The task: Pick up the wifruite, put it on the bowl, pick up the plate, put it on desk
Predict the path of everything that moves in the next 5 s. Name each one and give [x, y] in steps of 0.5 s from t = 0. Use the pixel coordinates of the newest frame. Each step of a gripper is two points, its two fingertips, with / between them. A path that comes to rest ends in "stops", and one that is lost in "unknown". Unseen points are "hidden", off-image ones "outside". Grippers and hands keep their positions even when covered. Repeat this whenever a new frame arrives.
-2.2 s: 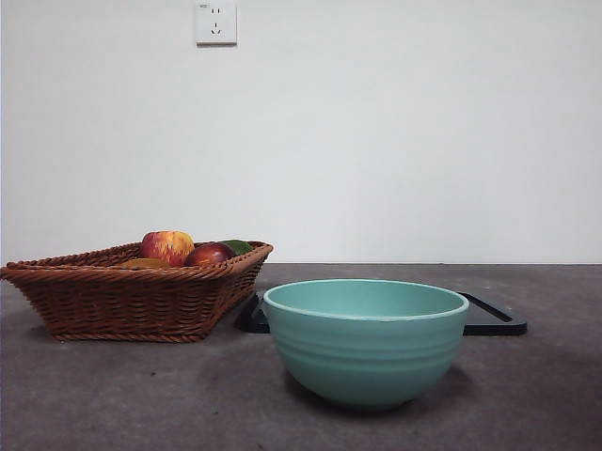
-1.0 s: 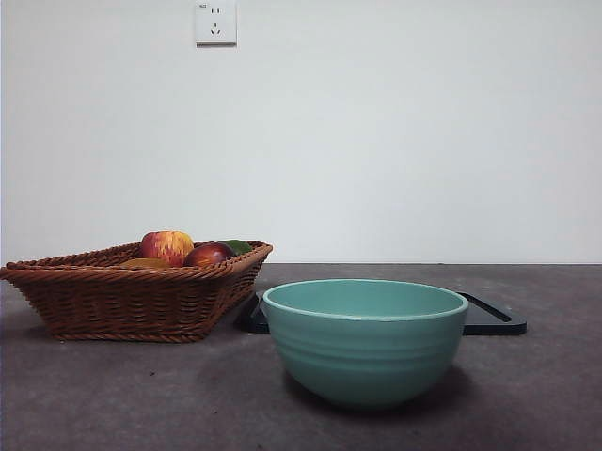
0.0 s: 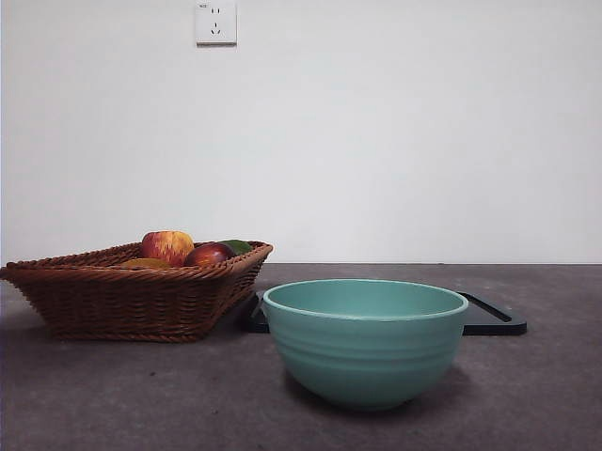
brown kiwi fruit: [143, 281] [143, 281] [143, 281] [143, 281] [142, 276] [183, 215] [309, 200] [355, 314] [367, 339] stops
left gripper: outside outside [19, 45]/[61, 7] [91, 186]/[164, 171] [114, 272]/[182, 273] [159, 212]/[221, 215] [281, 196]/[354, 198] [325, 306]/[405, 316] [342, 272]/[427, 265] [242, 75]/[310, 38] [128, 51]/[179, 1]

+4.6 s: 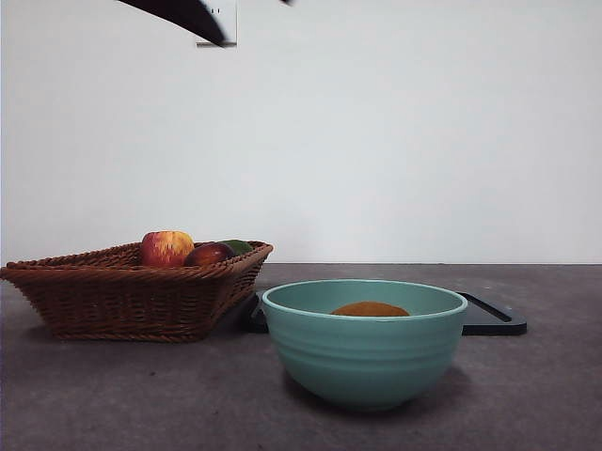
brown kiwi fruit: [369, 339] [369, 339] [369, 339] [369, 339] [369, 339] [366, 338] [360, 300] [380, 185] [372, 260] hidden hidden
teal bowl: [364, 343] [364, 343] [364, 343] [364, 343] [364, 343] [362, 342] [354, 309] [371, 191] [365, 261] [363, 282] [363, 284]
left gripper: [224, 44]/[290, 3] [112, 53]/[161, 1] [74, 52]/[117, 0] [67, 50]/[108, 0] stops
right gripper: outside outside outside [483, 142]/[548, 197] [446, 236]/[497, 266] [423, 318]/[439, 322] [411, 286]/[424, 289] [417, 177]/[427, 180] [407, 250]/[416, 252] [399, 261]/[422, 264] [417, 156]/[450, 165]

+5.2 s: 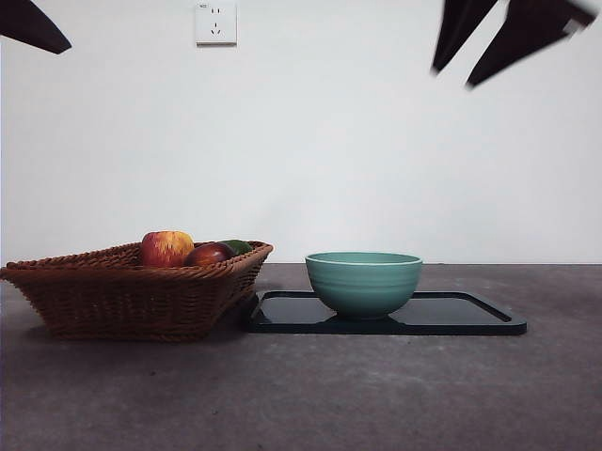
left gripper: [67, 50]/[108, 0] [67, 50]/[108, 0] [67, 50]/[108, 0] [72, 49]/[113, 0] [158, 42]/[198, 0] [279, 132]/[326, 99] [332, 221]/[378, 208] [346, 264]/[390, 259] [353, 259]/[395, 258] [357, 212]/[396, 214] outside
right gripper: [435, 72]/[469, 86] [532, 0]/[555, 12] [560, 15]/[586, 65] [560, 15]/[586, 65] [560, 15]/[586, 65] outside outside outside outside outside outside

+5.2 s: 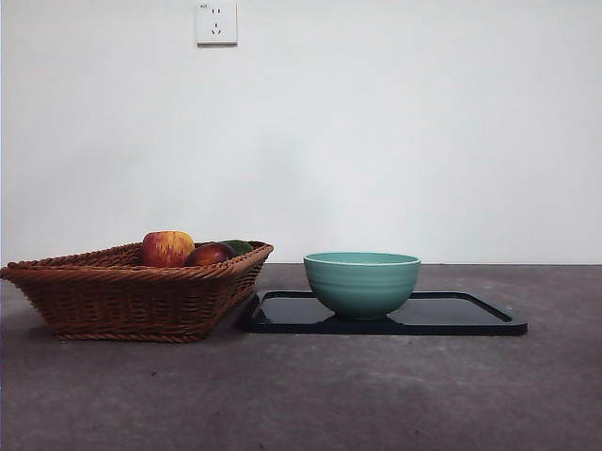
brown kiwi fruit: hidden hidden hidden [144, 259] [149, 281] stops
left gripper: outside outside outside [122, 250]/[173, 251] [113, 222]/[178, 216] [76, 86]/[125, 45] [54, 43]/[94, 0] [38, 33]/[76, 0] stops
right gripper: outside outside outside outside outside outside outside outside [427, 87]/[477, 108] [397, 220]/[438, 230] [403, 269]/[417, 274]

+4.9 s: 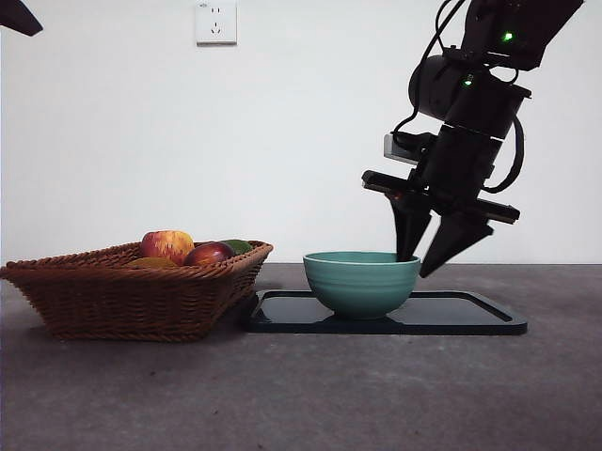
teal bowl: [361, 284] [370, 215] [380, 183] [388, 204] [364, 332] [360, 345] stops
left gripper: [38, 33]/[75, 0] [38, 33]/[75, 0] [38, 33]/[75, 0] [38, 33]/[75, 0] [38, 33]/[75, 0] [38, 33]/[75, 0] [37, 33]/[74, 0] [33, 36]/[71, 0] [30, 36]/[68, 0] [42, 4]/[57, 0] outside
right gripper: [400, 269]/[421, 276] [414, 200]/[422, 202] [427, 163]/[437, 166] [440, 176]/[453, 182] [418, 303]/[431, 305] [403, 283]/[450, 288] [437, 123]/[488, 154] [514, 21]/[557, 86] [517, 20]/[555, 78] [522, 37]/[533, 50] [522, 38]/[531, 48]

